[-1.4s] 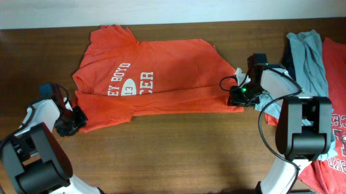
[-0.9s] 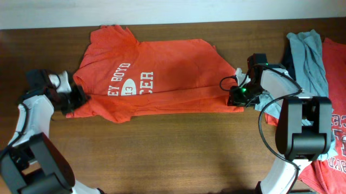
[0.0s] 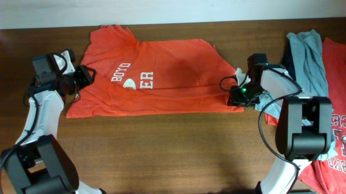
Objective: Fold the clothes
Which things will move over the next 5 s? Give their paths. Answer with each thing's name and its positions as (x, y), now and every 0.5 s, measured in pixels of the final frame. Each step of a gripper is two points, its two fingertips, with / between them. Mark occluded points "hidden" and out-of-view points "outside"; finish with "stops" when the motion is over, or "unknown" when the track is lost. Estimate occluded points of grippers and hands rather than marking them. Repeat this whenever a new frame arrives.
robot's left gripper: (89, 75)/(95, 72) (92, 103)/(99, 99) (95, 115)/(102, 111) (95, 116)/(102, 112) (96, 117)/(102, 113) (92, 117)/(99, 113) stops
robot's right gripper: (228, 105)/(236, 105) (229, 94)/(238, 95) (200, 101)/(201, 100) (170, 106)/(171, 104) (173, 106)/(174, 105) (186, 114)/(189, 111) (222, 90)/(226, 89) (241, 91)/(248, 91) (240, 95)/(245, 95) (242, 95)/(242, 95) (237, 72)/(238, 72)

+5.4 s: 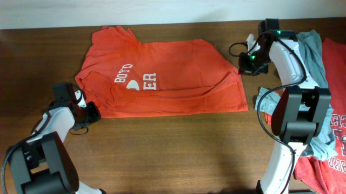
robot's right gripper: (239, 72)/(241, 73) (200, 90)/(204, 86) (173, 98)/(177, 87) (169, 103)/(173, 92) (173, 97)/(174, 96) (173, 73)/(177, 65) (183, 70)/(189, 62) (182, 92)/(188, 84) (179, 91)/(185, 83) (185, 84)/(192, 77) (187, 87)/(193, 80)

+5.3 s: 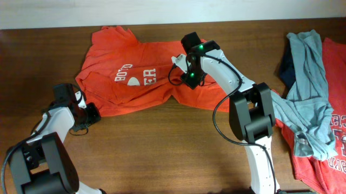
orange T-shirt with white lettering: (151, 74) (151, 72) (151, 71) (151, 71) (151, 71) (151, 71) (152, 74) (152, 80) (152, 83) (150, 87) (149, 88)
robot's left gripper: (90, 120)/(97, 116) (90, 121)/(97, 116) (90, 121)/(97, 116) (94, 109)/(98, 107) (91, 106)/(100, 102) (91, 105)/(100, 101) (91, 106)/(99, 103) (78, 111)/(86, 107) (82, 122)/(88, 119) (82, 126)/(88, 122) (79, 121)/(89, 115)
robot's right gripper: (190, 83)/(191, 83) (191, 60)/(200, 52) (218, 78)/(229, 75) (217, 89)/(226, 88) (218, 97)/(227, 96) (219, 97)/(228, 97) (220, 98)/(229, 97) (235, 98)/(244, 98) (243, 109)/(253, 109) (245, 111)/(253, 110) (244, 85)/(256, 85)

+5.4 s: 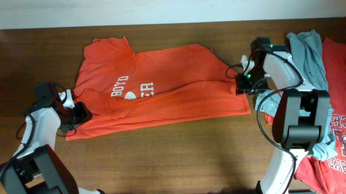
orange T-shirt with white lettering: (148, 89) (148, 89) (153, 96) (156, 101) (156, 101) (156, 101) (156, 101) (156, 101) (157, 100) stops
robot's left gripper: (80, 120)/(91, 114) (88, 119)/(98, 114) (89, 128)/(99, 123) (90, 131)/(97, 128) (89, 135)/(96, 132) stops
robot's right gripper: (237, 94)/(248, 94) (240, 104)/(243, 104) (245, 123)/(247, 123) (246, 131)/(250, 131) (246, 90)/(253, 90) (235, 68)/(237, 68) (225, 72)/(227, 72) (225, 73)/(226, 72) (229, 71)/(230, 71) (244, 68)/(245, 68) (245, 61)/(249, 61)

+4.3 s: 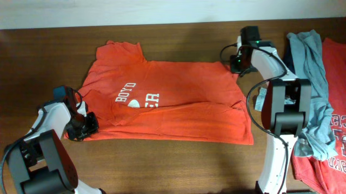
robot's left gripper: (89, 135)/(96, 132) (90, 136)/(96, 132) (90, 136)/(96, 132) (90, 136)/(96, 132) (90, 136)/(96, 133) (67, 91)/(85, 84) (82, 66)/(98, 60) (90, 65)/(105, 61) (91, 59)/(105, 57) (100, 60)/(104, 59) (100, 54)/(100, 54)
robot's right gripper: (239, 69)/(240, 69) (245, 59)/(247, 59) (241, 64)/(251, 64) (237, 66)/(247, 67) (239, 66)/(239, 66) (239, 68)/(239, 68) stops

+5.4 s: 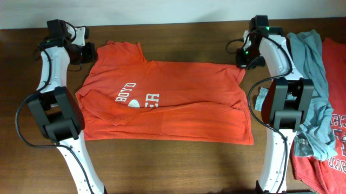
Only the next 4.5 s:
orange T-shirt with white lettering: (159, 100) (159, 100) (159, 100) (159, 100) (160, 102) (163, 107) (164, 111) (164, 114) (164, 117) (164, 117)
robot's left gripper: (95, 55)/(97, 55) (88, 57)/(101, 55) (103, 57)/(105, 57) (101, 59)/(101, 59) (92, 52)/(92, 52) (88, 72)/(88, 72) (85, 87)/(85, 87) (87, 96)/(87, 96) (89, 112)/(89, 112) (91, 118)/(92, 118)
robot's right gripper: (242, 67)/(242, 67) (242, 67)/(242, 67) (242, 67)/(242, 67) (242, 67)/(242, 67) (247, 57)/(247, 57) (251, 72)/(251, 72) (250, 79)/(250, 79) (253, 94)/(253, 94) (251, 101)/(252, 101) (248, 117)/(248, 117)

